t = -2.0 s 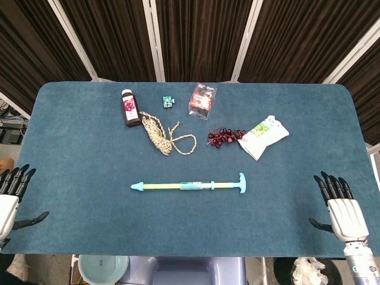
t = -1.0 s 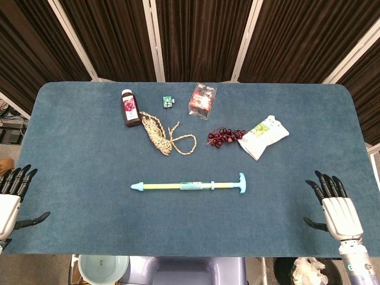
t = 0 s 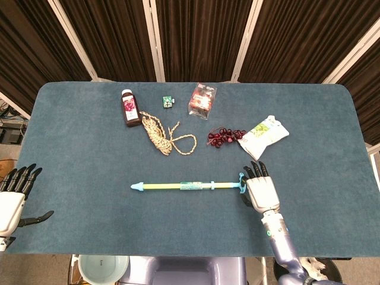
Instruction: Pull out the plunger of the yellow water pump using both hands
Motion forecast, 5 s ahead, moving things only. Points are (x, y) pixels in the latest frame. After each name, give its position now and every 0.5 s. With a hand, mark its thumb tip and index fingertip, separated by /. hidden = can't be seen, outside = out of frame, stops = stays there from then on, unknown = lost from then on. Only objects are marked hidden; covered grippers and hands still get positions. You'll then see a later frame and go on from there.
left robot hand: (53, 211)/(42, 168) (53, 211)/(41, 168) (53, 211)/(40, 168) (53, 211)/(40, 168) (53, 211)/(41, 168) (65, 202)/(61, 171) (97, 184)/(96, 159) (119, 185)/(120, 162) (135, 187)/(137, 165) (142, 189)/(144, 168) (145, 189)/(147, 170)
right robot hand: (241, 194)/(242, 181) (233, 193)/(234, 179) (229, 191)/(229, 179) (232, 192)/(232, 180) (233, 194)/(233, 182) (232, 191)/(232, 179) (230, 192)/(230, 180) (231, 192)/(231, 179) (234, 192)/(234, 179) stops

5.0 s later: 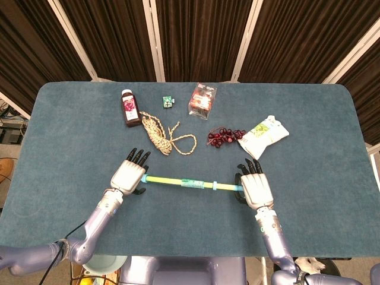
yellow and blue toy water pump: (194, 184) (193, 185) (195, 185) (197, 182) (197, 182) (196, 181) (196, 180) (198, 179) (202, 181) (200, 174) (199, 172)
left robot hand: (145, 189)/(147, 170) (148, 188)/(150, 171) (149, 187)/(150, 174) (148, 186)/(148, 173) (136, 190)/(136, 178) (122, 191)/(121, 179) (116, 189)/(115, 177) (115, 191)/(114, 179) (113, 193)/(119, 170) (109, 201)/(118, 164) (82, 209)/(80, 166)
right robot hand: (236, 191)/(236, 179) (235, 192)/(236, 180) (239, 191)/(240, 178) (246, 188)/(246, 176) (259, 183)/(261, 173) (274, 182)/(275, 171) (283, 180)/(284, 170) (287, 178)/(289, 168) (288, 181)/(290, 165) (286, 191)/(291, 164) (294, 204)/(299, 169)

